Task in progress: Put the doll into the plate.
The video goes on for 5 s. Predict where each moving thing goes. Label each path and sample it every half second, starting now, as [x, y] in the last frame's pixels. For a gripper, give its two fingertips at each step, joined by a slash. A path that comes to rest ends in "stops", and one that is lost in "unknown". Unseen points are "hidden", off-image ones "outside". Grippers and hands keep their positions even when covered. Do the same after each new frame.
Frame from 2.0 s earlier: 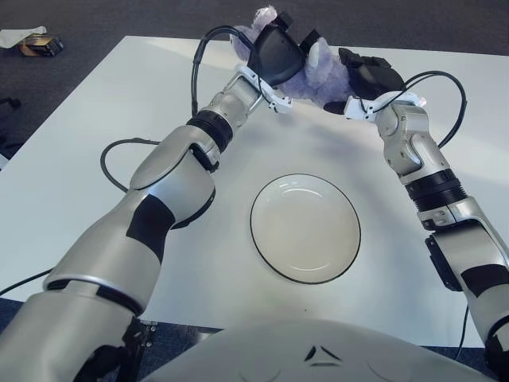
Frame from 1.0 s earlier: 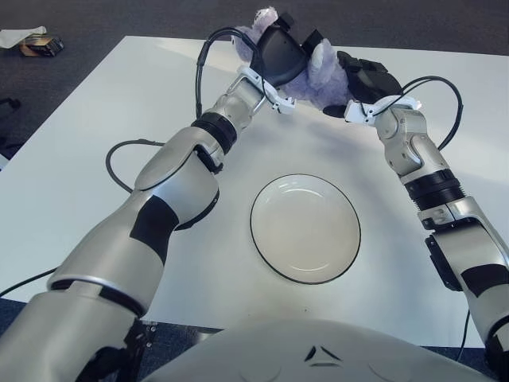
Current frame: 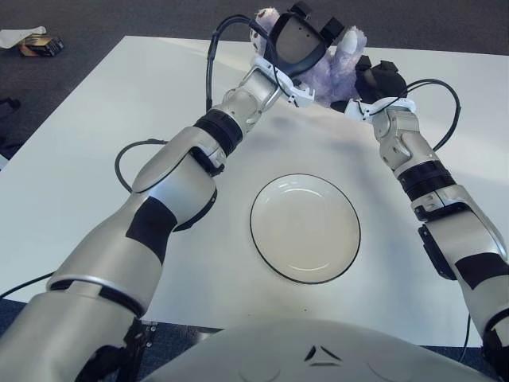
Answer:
purple plush rabbit: [326, 68] [327, 68] [327, 70] [328, 72] [332, 74] [326, 84] [323, 87] [324, 85] [321, 85] [315, 85] [308, 86]
left gripper: [312, 73]/[333, 40] [313, 73]/[334, 39] [311, 76]/[332, 41] [312, 76]/[334, 41] [313, 81]/[339, 34] [315, 61]/[317, 14] [300, 43]/[283, 1] [260, 18]/[237, 0] [232, 15]/[211, 6] [222, 31]/[206, 17] [212, 47]/[202, 27]
right gripper: [330, 105]/[352, 65] [332, 105]/[355, 63] [336, 103]/[352, 65] [340, 104]/[355, 67] [343, 105]/[357, 69] [346, 107]/[351, 74] [348, 109]/[351, 78] [350, 108]/[354, 77] [350, 110]/[354, 75] [347, 113]/[352, 75] [344, 117]/[349, 74]

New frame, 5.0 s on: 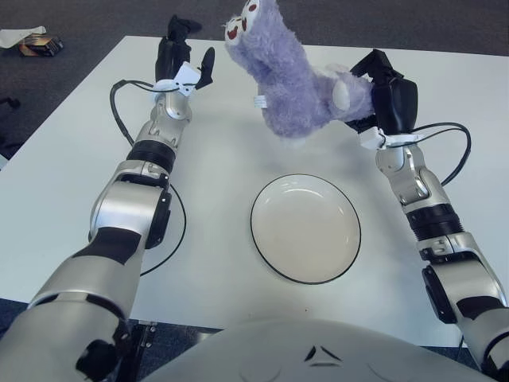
purple plush rabbit: [308, 86] [302, 107] [299, 131] [301, 158] [301, 182] [300, 198] [297, 206] [290, 206] [286, 195] [286, 201] [288, 213]
left gripper: [212, 47]/[202, 27] [226, 59]/[224, 40] [235, 64]/[234, 47] [241, 66]/[239, 53] [244, 69]/[242, 56] [247, 71]/[245, 58] [251, 74]/[248, 59] [255, 77]/[249, 59] [257, 80]/[250, 58] [259, 84]/[252, 57] [259, 89]/[253, 56]
right gripper: [344, 117]/[349, 74] [345, 131]/[344, 84] [346, 145]/[338, 97] [348, 160]/[335, 114] [351, 172]/[332, 132] [353, 179]/[332, 145] [353, 181]/[332, 149] [354, 182]/[330, 144] [355, 182]/[331, 122] [362, 178]/[336, 119] [373, 172]/[344, 128]

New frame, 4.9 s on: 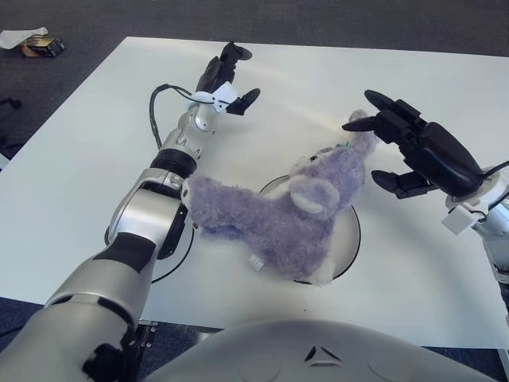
purple plush rabbit: [288, 213] [288, 213] [288, 213] [287, 212] [284, 206] [278, 190] stops
left gripper: [259, 88]/[253, 56] [259, 91]/[253, 56] [258, 88]/[251, 56] [252, 82]/[245, 55] [230, 72]/[227, 55] [212, 68]/[212, 59] [200, 80]/[204, 72] [199, 92]/[202, 82] [198, 104]/[200, 92] [201, 114]/[204, 101] [202, 123]/[207, 108]
right gripper: [371, 173]/[342, 127] [377, 169]/[352, 129] [389, 145]/[380, 96] [399, 123]/[408, 69] [404, 111]/[420, 65] [402, 100]/[405, 78] [412, 83]/[405, 80] [411, 85]/[402, 85] [411, 87]/[400, 90] [403, 96]/[396, 99] [392, 108]/[391, 107]

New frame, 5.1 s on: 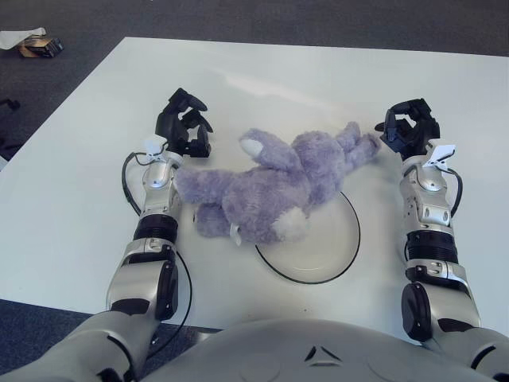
left gripper: [203, 125]/[208, 109] [203, 128]/[208, 113] [204, 131]/[209, 117] [205, 133]/[210, 120] stops
right gripper: [390, 111]/[390, 109] [390, 119]/[390, 117] [390, 128]/[390, 124] [391, 135]/[391, 130] [397, 135]/[398, 130] [394, 136]/[397, 131] [390, 137]/[392, 131] [384, 138]/[386, 132] [382, 138]/[384, 132] stops

